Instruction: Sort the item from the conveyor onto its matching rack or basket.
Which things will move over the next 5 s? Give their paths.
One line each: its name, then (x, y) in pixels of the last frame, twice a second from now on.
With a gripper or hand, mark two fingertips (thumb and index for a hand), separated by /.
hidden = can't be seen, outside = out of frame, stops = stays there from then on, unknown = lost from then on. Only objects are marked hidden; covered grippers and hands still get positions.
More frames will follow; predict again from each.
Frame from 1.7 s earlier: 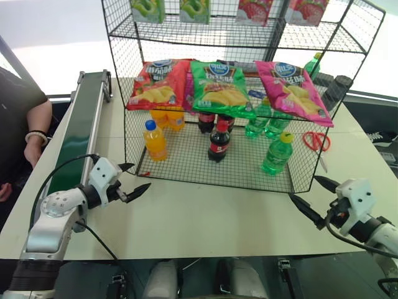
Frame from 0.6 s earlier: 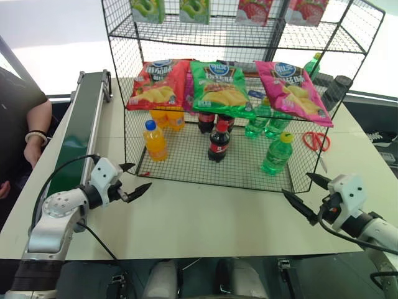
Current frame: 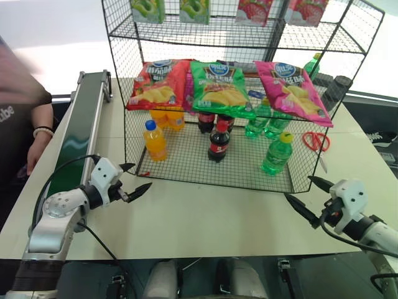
green soda bottle with yellow cap: (277, 154) (274, 153) (251, 151) (134, 127) (44, 62) (66, 65) (78, 70) (75, 77) (72, 86) (69, 95) (65, 104)
left gripper: (136, 164)/(152, 183) (136, 163)/(153, 182) (137, 163)/(154, 181) (135, 162)/(152, 180) (121, 154)/(141, 169) (86, 154)/(112, 163) (62, 155)/(91, 158) (51, 157)/(81, 157) (41, 161)/(72, 157) (35, 163)/(67, 158) (34, 164)/(67, 157)
right gripper: (307, 176)/(284, 192) (304, 175)/(281, 191) (302, 173)/(279, 190) (301, 171)/(277, 188) (297, 168)/(274, 184) (293, 171)/(271, 188) (291, 171)/(269, 188) (287, 168)/(265, 186) (277, 167)/(256, 186) (270, 168)/(249, 188) (268, 171)/(248, 192)
human hand on the left: outside outside (255, 132)/(265, 136) (121, 103)/(135, 100) (22, 42)/(37, 39) (49, 45)/(59, 43) (65, 47)/(73, 45) outside outside outside (1, 196)/(3, 199)
human hand on the right: (29, 166)/(29, 175) outside outside (37, 158)/(39, 167) (35, 161)/(36, 169) (35, 159)/(36, 168) (32, 159)/(35, 168) (27, 160)/(33, 169) stops

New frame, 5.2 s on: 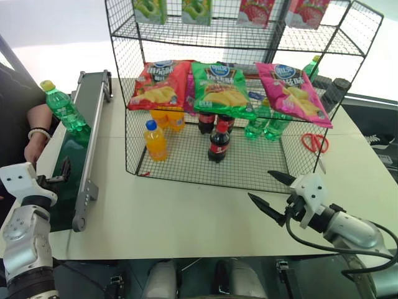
green soda bottle with yellow cap: (64, 108) (59, 120) (53, 133) (47, 148) (40, 161) (75, 148) (143, 162) (185, 174) (207, 177) (212, 178) (237, 167)
left gripper: (35, 163)/(68, 156) (36, 161)/(68, 155) (35, 164)/(66, 159) (34, 163)/(67, 156) (36, 163)/(66, 158) (75, 151)/(107, 151) (145, 160)/(167, 175) (192, 172)/(203, 193) (214, 179)/(218, 201) (218, 181)/(222, 203) (195, 163)/(205, 188)
right gripper: (267, 171)/(248, 192) (266, 170)/(246, 191) (263, 168)/(244, 190) (261, 168)/(243, 189) (260, 169)/(241, 190) (253, 164)/(236, 189) (242, 158)/(224, 181) (225, 159)/(207, 180) (214, 160)/(196, 184) (211, 163)/(196, 184) (241, 153)/(223, 167)
human hand on the right: (27, 159)/(32, 169) (26, 159)/(31, 169) (26, 160)/(30, 170) (25, 160)/(29, 171) (24, 160)/(29, 171) (24, 160)/(28, 172) (23, 161)/(27, 173) (24, 160)/(28, 173) (23, 162)/(26, 175) (23, 163)/(26, 176) (24, 159)/(29, 171)

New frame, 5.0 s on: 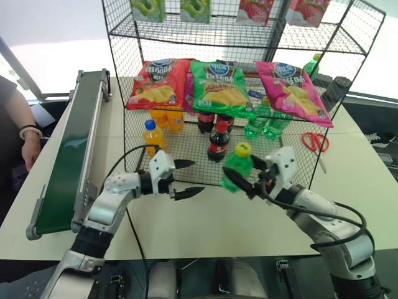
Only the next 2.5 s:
green soda bottle with yellow cap: (237, 167) (272, 155) (272, 151) stops
left gripper: (195, 163)/(205, 188) (188, 156)/(201, 179) (187, 156)/(201, 180) (188, 156)/(202, 180) (187, 158)/(200, 182) (182, 163)/(194, 184)
right gripper: (241, 153)/(223, 167) (280, 148)/(259, 148) (282, 145)/(257, 143) (287, 147)/(260, 149) (301, 160)/(273, 171) (317, 176)/(290, 192)
human hand on the right: (24, 159)/(29, 171) (14, 168)/(19, 178) (12, 167)/(20, 178) (14, 166)/(24, 178) stops

